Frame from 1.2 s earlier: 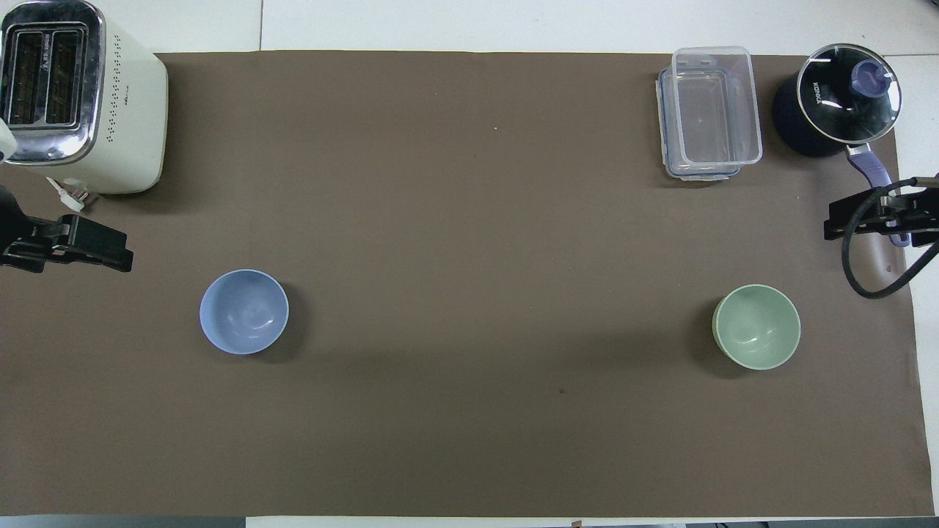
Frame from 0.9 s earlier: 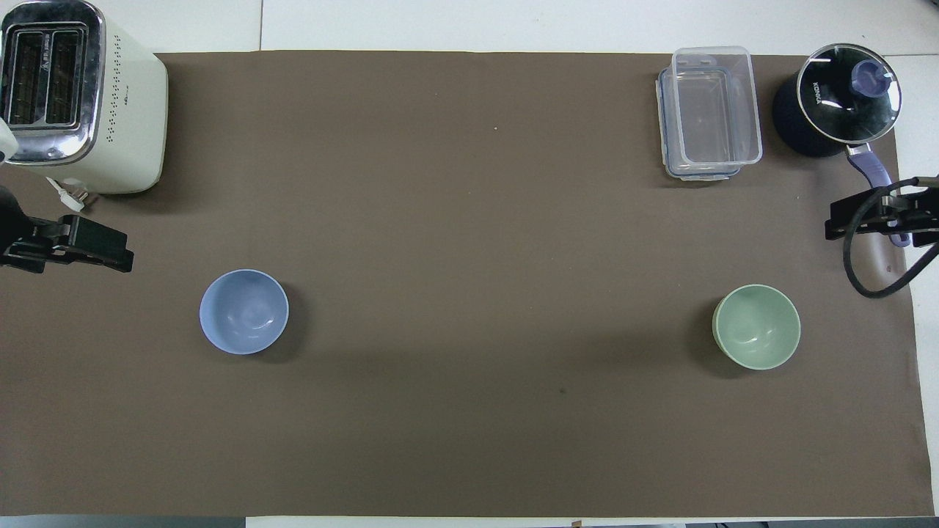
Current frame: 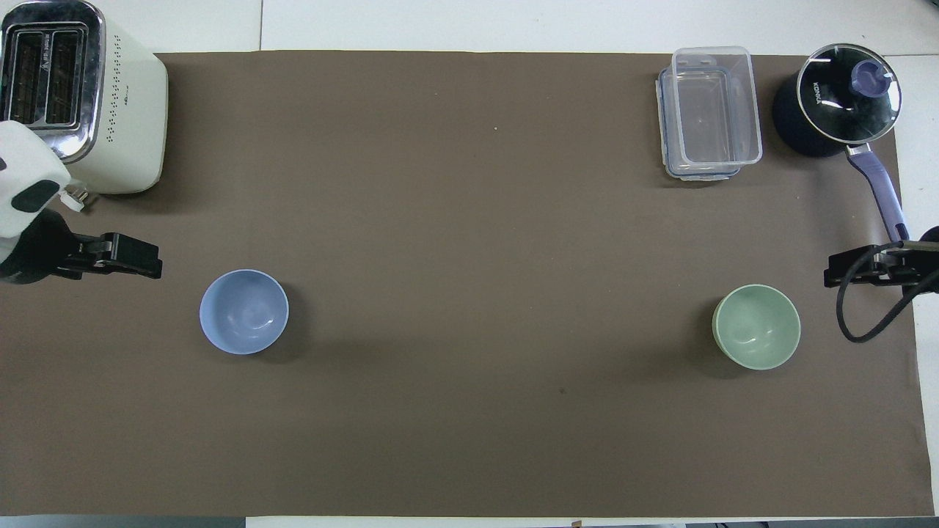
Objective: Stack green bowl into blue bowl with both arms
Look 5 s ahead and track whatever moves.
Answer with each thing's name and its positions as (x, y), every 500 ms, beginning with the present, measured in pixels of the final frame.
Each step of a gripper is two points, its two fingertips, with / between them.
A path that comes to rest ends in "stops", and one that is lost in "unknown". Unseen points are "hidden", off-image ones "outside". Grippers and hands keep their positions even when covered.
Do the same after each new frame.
blue bowl: (244, 311) (244, 311) (244, 311) (244, 311) (244, 315) (307, 319) (430, 320) (445, 334) stops
green bowl: (757, 327) (757, 327) (757, 327) (757, 327) (757, 327) (758, 327) (760, 326) (804, 297) (782, 278) (675, 276) (554, 287)
robot's left gripper: (148, 265)/(72, 267) (207, 300)/(150, 295) (225, 313)/(172, 307) (232, 323)/(184, 316) (221, 326)/(205, 323) (234, 284)/(231, 284) (397, 320)/(394, 320) (408, 332)/(405, 332) (412, 330)/(405, 330) (401, 317)/(350, 319) (201, 255)/(139, 260)
robot's right gripper: (905, 284)/(831, 276) (871, 331)/(806, 326) (861, 329)/(802, 326) (845, 326)/(790, 323) (828, 330)/(778, 327) (796, 328)/(787, 327) (800, 324)/(798, 324) (852, 294)/(849, 294) (833, 277)/(830, 277) (724, 275)/(721, 275) (588, 287)/(585, 287)

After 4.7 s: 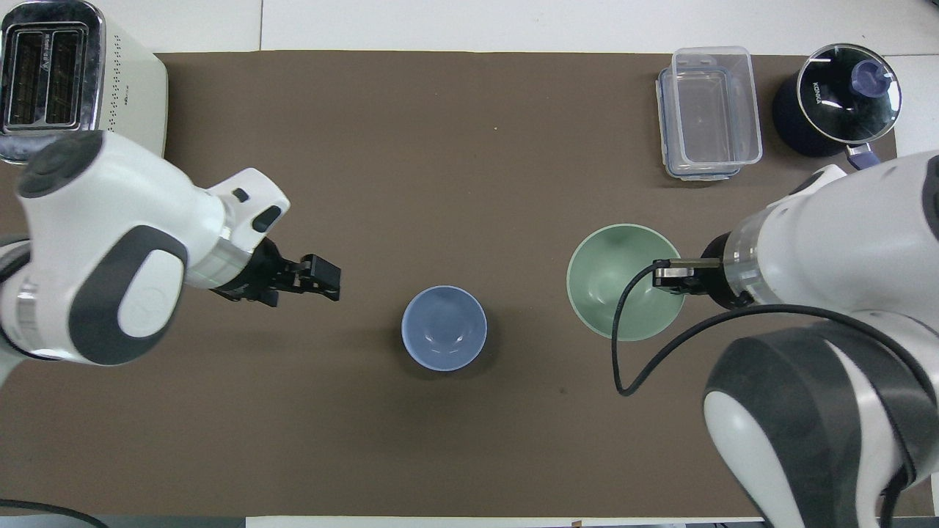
green bowl: (627, 282) (494, 291) (451, 308) (442, 330) stops
robot's left gripper: (317, 285)/(261, 291) (157, 247)/(88, 250) (113, 241)/(33, 243) (118, 233)/(39, 235) (84, 247)/outside (97, 250)/(15, 253) (120, 256)/(40, 256) (106, 257)/(22, 257) stops
robot's right gripper: (669, 286)/(666, 285) (541, 292)/(538, 292) (497, 306)/(495, 306) (485, 326)/(483, 326) (484, 324)/(482, 325) (502, 311)/(470, 315) (586, 263)/(526, 261) (702, 233)/(637, 223) (824, 233)/(749, 225) (925, 248)/(841, 246) outside/(856, 243)

